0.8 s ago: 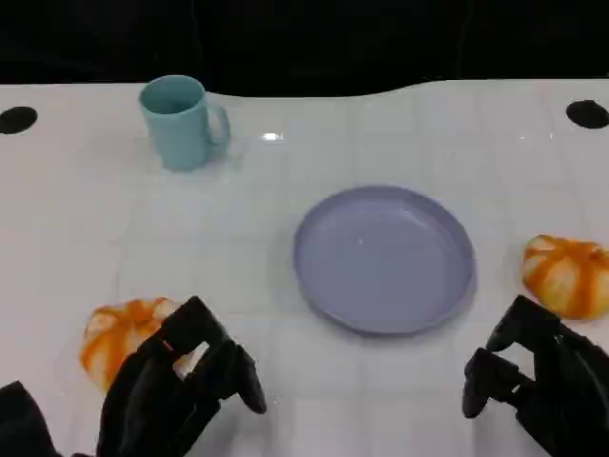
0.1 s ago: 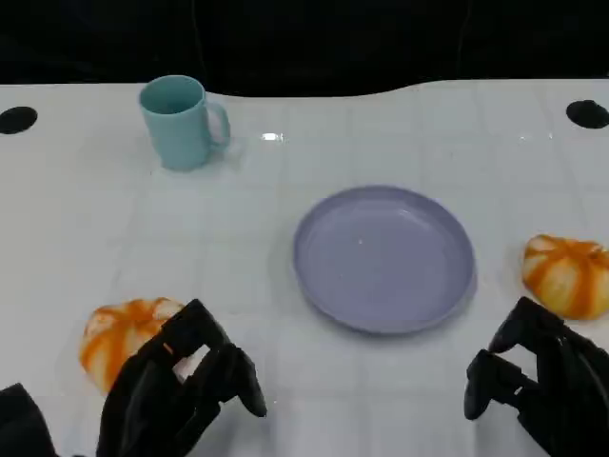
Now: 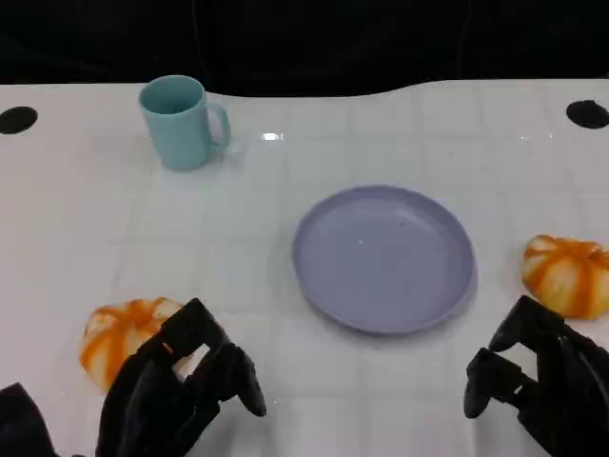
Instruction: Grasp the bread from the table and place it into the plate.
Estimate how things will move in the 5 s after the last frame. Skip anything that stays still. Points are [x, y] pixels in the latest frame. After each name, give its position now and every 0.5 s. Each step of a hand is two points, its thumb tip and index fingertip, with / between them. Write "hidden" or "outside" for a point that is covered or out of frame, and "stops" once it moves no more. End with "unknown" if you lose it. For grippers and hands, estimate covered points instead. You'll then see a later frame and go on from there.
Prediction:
orange striped bread bun: [137, 346] [137, 346] [137, 346] [137, 346] [137, 346] [137, 346] [139, 344] [142, 340] [154, 325] [178, 293] [202, 255]
left black robot hand: [263, 414]/[235, 356] [266, 360]/[258, 297] [241, 374]/[250, 271] [213, 388]/[234, 266] [193, 389]/[214, 277] [176, 388]/[193, 292] [167, 381]/[180, 301] [170, 366]/[178, 303] [181, 346]/[186, 296] [202, 317]/[205, 271] [223, 280]/[226, 236]

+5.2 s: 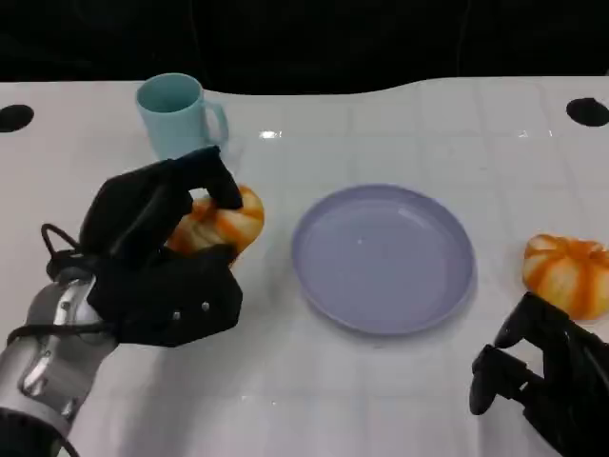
orange striped bread bun: [213, 227] [282, 218] [340, 220] [364, 222] [370, 237] [357, 249] stops
left black robot hand: [232, 250]/[235, 207] [299, 246]/[304, 201] [352, 245]/[363, 205] [374, 245]/[390, 202] [385, 253]/[407, 207] [379, 261]/[406, 179] [365, 267]/[391, 183] [341, 270]/[365, 197] [330, 324]/[324, 264] [304, 396]/[273, 338] [283, 424]/[251, 363]

